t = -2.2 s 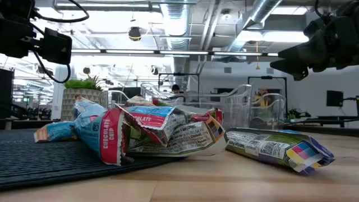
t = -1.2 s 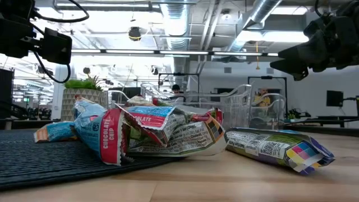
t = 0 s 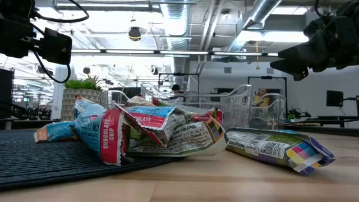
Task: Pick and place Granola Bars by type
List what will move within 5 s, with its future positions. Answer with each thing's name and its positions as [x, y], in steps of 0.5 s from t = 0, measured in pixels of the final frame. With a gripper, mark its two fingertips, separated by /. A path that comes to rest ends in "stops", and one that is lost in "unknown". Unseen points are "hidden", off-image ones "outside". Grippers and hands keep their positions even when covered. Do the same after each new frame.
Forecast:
red and green granola bar: [137, 109] [137, 109] [137, 109] [137, 109] [137, 109] [137, 110] [154, 56] [161, 57] [144, 82] [133, 94] hidden
robot's left gripper: [65, 40]/[29, 29] [65, 45]/[29, 35] [90, 66]/[64, 68] [135, 83]/[113, 101] [148, 96]/[125, 118] [146, 107]/[138, 115] [157, 59]/[156, 60] [164, 57]/[164, 58] [137, 88]/[137, 89] [128, 94]/[130, 96] [127, 92]/[133, 96]

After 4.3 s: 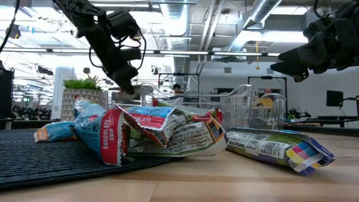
red and green granola bar: [188, 113] [188, 113] [188, 113] [188, 113] [188, 113] [188, 117] [185, 119] [197, 59] hidden hidden hidden
robot's left gripper: [131, 93]/[132, 94] [126, 93]/[131, 97] [145, 80]/[148, 82] [157, 67]/[145, 71] [187, 87]/[176, 97] [189, 110]/[178, 121] [182, 115]/[177, 118] [195, 59]/[194, 60] [155, 66]/[155, 67] [134, 83]/[135, 84] [130, 83]/[132, 87]

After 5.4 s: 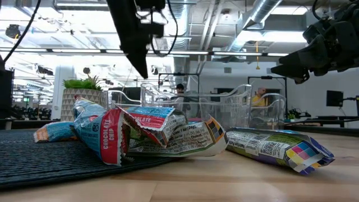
purple and green granola bar: hidden hidden hidden hidden [155, 114] [183, 74] [203, 40] [193, 47] [205, 57] hidden hidden
robot's left gripper: [145, 77]/[147, 78] [133, 57]/[120, 51] [143, 102]/[131, 102] [149, 118]/[140, 123] [150, 119]/[147, 120] [185, 72]/[185, 72] [205, 38]/[205, 38] [190, 50]/[190, 50] [206, 52]/[206, 52] [225, 70]/[225, 70] [220, 71]/[224, 74]

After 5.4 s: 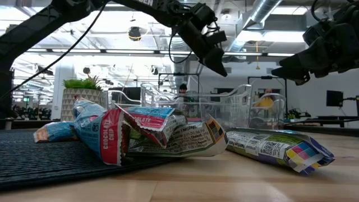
blue chocolate chip granola bar: [99, 129] [99, 129] [99, 129] [99, 129] [99, 129] [101, 125] [105, 118] [103, 108] [89, 96] [129, 71] [164, 45]
blue chocolate chip granola bar: [155, 123] [155, 123] [155, 123] [155, 123] [155, 123] [158, 121] [163, 119] [164, 116] [158, 118] [156, 123] [154, 125]
white and green granola bar: [168, 140] [168, 140] [168, 140] [168, 140] [168, 140] [166, 141] [166, 142] [165, 142] [161, 143] stops
robot's left gripper: [223, 72]/[227, 75] [228, 68]/[228, 69] [206, 63]/[194, 63] [168, 68]/[149, 65] [110, 57]/[66, 49] [102, 112]/[57, 125] [117, 129]/[79, 147] [92, 138]/[78, 143] [83, 116]/[65, 119] [116, 96]/[103, 97] [212, 38]/[213, 39]

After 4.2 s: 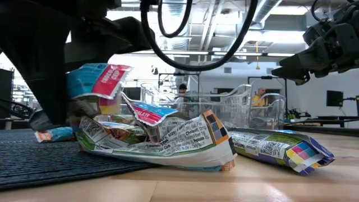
blue chocolate chip granola bar: [84, 95] [159, 55] [166, 38] [169, 28] [151, 43] [139, 65] [133, 81] hidden hidden hidden hidden
robot's left gripper: [79, 118]/[60, 120] [161, 69]/[157, 69] [210, 33]/[212, 33] [165, 33]/[165, 34] [153, 47]/[153, 48] [139, 66]/[140, 67] [135, 89]/[136, 90] [135, 94]/[138, 97] [145, 70]/[150, 71] [138, 47]/[141, 39] [99, 90]/[104, 84]

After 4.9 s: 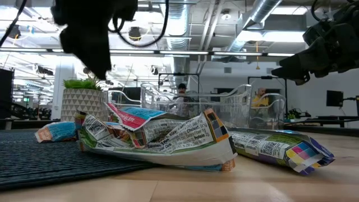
blue and orange granola bar: [77, 131] [77, 131] [77, 131] [79, 130] [135, 80] [181, 52] [194, 71] [190, 93] hidden hidden hidden
robot's left gripper: [104, 81]/[109, 73] [84, 109]/[89, 108] [73, 133]/[76, 138] [82, 136]/[82, 138] [135, 86]/[135, 86] [188, 45]/[191, 45] [195, 73]/[196, 75] [185, 97]/[186, 99] [183, 95]/[185, 100] [192, 57]/[193, 58] [151, 76]/[161, 69]

